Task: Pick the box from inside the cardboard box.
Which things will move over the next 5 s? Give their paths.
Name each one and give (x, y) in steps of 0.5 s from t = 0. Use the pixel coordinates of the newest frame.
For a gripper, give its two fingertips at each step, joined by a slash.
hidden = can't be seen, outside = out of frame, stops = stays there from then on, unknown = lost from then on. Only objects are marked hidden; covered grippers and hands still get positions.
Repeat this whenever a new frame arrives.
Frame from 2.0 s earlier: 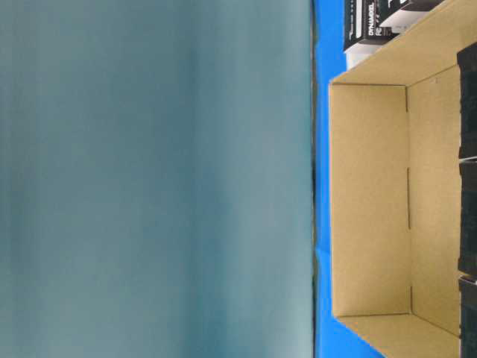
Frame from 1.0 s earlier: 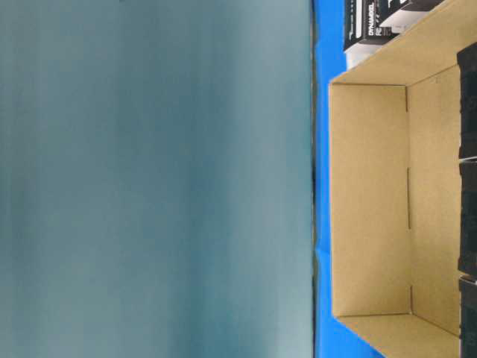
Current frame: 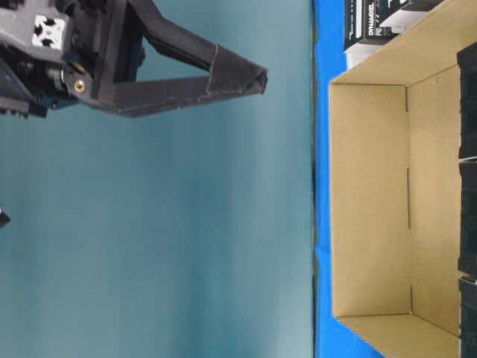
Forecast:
small black and white Dynamixel box: (470, 102) (470, 102) (470, 102) (470, 102) (470, 102) (470, 102) (470, 102) (469, 102) (459, 103) (446, 105) (439, 107)
black robot gripper: (265, 81)/(262, 82) (287, 92)/(284, 95) (326, 104)/(319, 119) (368, 97)/(356, 122) (433, 100)/(415, 122) (474, 104)/(454, 122) (476, 103)/(467, 115) (476, 103)/(471, 112) (465, 111)/(450, 114) (426, 113)/(417, 115) (410, 113)/(403, 116)

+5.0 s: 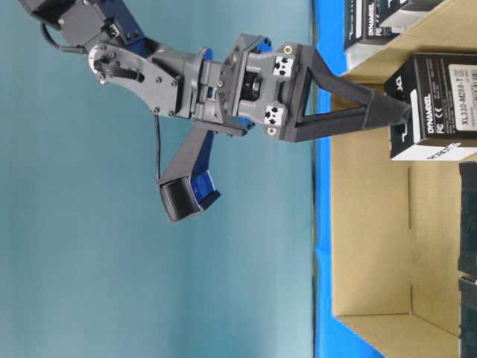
small black and white Dynamixel box: (439, 107) (435, 114) (431, 109) (431, 109) (431, 109) (431, 109) (431, 109) (431, 109) (429, 110) (427, 111) (289, 115)
black robot gripper: (410, 113)/(402, 116) (404, 120)/(397, 122) (353, 119)/(349, 122) (256, 109)/(260, 126) (179, 92)/(190, 116) (253, 96)/(248, 123) (326, 101)/(305, 129) (399, 105)/(362, 135) (425, 106)/(382, 129) (451, 107)/(403, 124) (309, 114)/(279, 123)

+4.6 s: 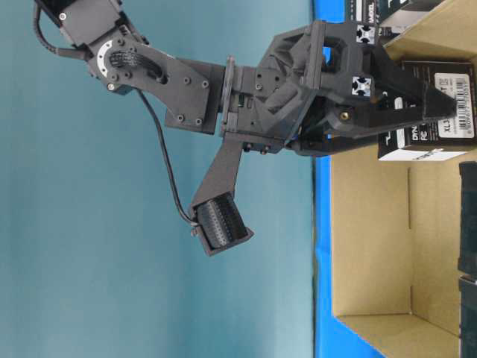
small black and white Dynamixel box: (427, 111) (260, 116) (119, 105) (85, 28) hidden hidden hidden hidden hidden hidden hidden
black robot gripper: (455, 107)/(406, 123) (278, 115)/(252, 123) (128, 104)/(121, 107) (89, 14)/(85, 20) outside outside outside outside outside outside outside

